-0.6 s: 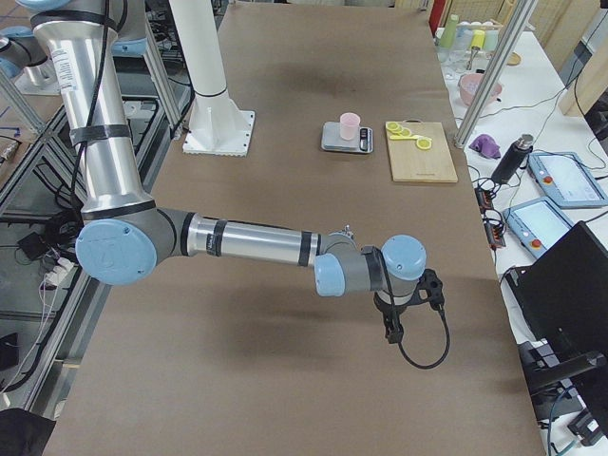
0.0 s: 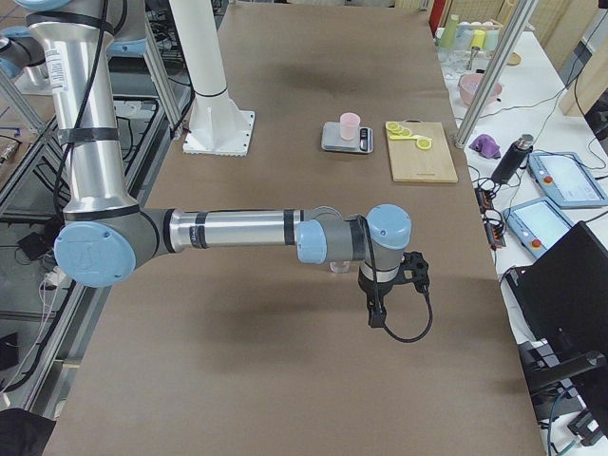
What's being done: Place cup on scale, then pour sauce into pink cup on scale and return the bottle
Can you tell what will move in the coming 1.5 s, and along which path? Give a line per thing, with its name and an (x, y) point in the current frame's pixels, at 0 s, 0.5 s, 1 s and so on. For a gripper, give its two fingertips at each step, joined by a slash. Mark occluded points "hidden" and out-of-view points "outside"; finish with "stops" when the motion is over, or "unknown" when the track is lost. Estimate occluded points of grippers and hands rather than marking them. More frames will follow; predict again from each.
robot's right gripper: (367, 291)/(373, 323) (355, 290)/(359, 323) stops

